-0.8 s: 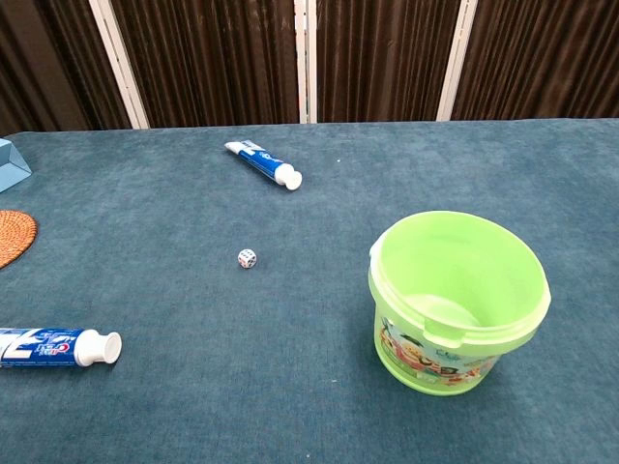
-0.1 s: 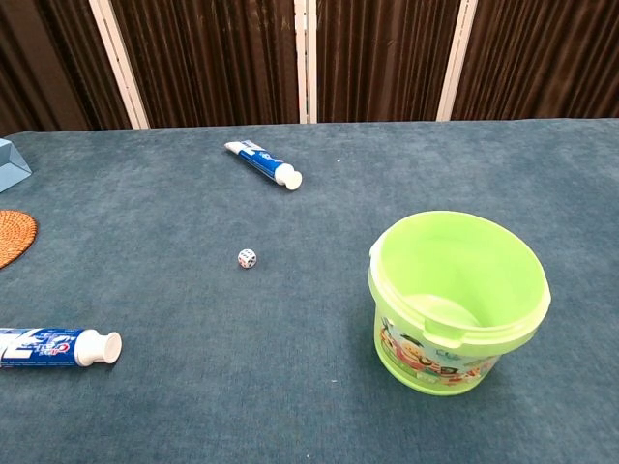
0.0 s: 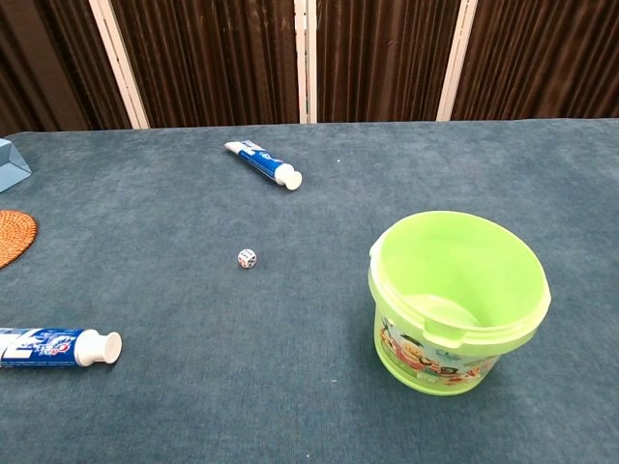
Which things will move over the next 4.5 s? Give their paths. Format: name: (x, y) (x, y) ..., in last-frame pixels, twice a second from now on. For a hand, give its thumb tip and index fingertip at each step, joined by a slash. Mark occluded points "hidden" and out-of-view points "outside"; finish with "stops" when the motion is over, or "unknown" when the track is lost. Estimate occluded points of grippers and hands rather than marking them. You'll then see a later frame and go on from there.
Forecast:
small white die: (247, 258) (247, 258) (247, 258) (247, 258) (246, 258) (241, 251) (238, 211) (273, 196) (341, 221) (399, 226)
robot hand with orange fingertips: outside (70, 208)/(112, 155) (180, 233)/(215, 198) (217, 254)/(245, 225) (236, 267)/(258, 247) (238, 258)/(253, 250) (235, 219)/(250, 209) (236, 158)/(266, 119) (180, 145)/(225, 67) (103, 176)/(147, 88)

